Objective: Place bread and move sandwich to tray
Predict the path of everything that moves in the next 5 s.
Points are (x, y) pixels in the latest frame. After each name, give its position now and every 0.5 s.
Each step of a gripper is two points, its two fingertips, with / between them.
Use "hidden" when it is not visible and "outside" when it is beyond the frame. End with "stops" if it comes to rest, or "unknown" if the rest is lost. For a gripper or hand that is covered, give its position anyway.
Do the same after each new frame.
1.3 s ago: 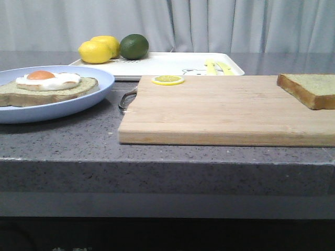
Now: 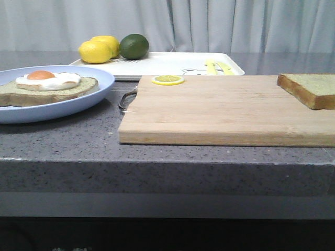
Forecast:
plain bread slice: (313, 90) (313, 90) (313, 90) (313, 90) (313, 90) (313, 90) (313, 90) (313, 90) (313, 90) (315, 88) (299, 60)

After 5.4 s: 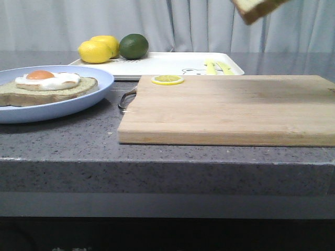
plain bread slice: (259, 5) (168, 10) (78, 14) (26, 35) (33, 62) (40, 64) (45, 69) stops
robot's right gripper: outside outside outside (71, 27)/(74, 35) (72, 38)/(78, 51) (64, 35)/(82, 64) (105, 11)/(131, 36) outside outside outside outside

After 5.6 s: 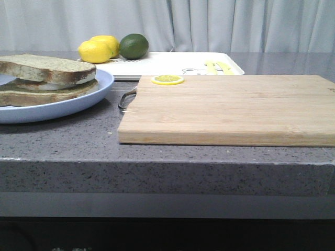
plain bread slice: (45, 69) (45, 69) (47, 67) (61, 50) (102, 12) (121, 27) (128, 41) (131, 44) stops
light blue plate: (46, 95) (46, 94) (47, 93) (57, 75) (90, 32) (119, 47) (126, 59) (128, 63) stops
egg-topped bread slice: (46, 93) (46, 92) (47, 91) (59, 74) (96, 32) (122, 45) (130, 56) (133, 60) stops
fried egg: (48, 82) (48, 82) (50, 81) (63, 65) (103, 24) (126, 38) (132, 50) (134, 54) stops
robot's left gripper: outside outside outside outside (44, 17)/(46, 16) (76, 45)/(77, 44) (77, 50)/(84, 42) (71, 26)/(82, 15) outside outside outside

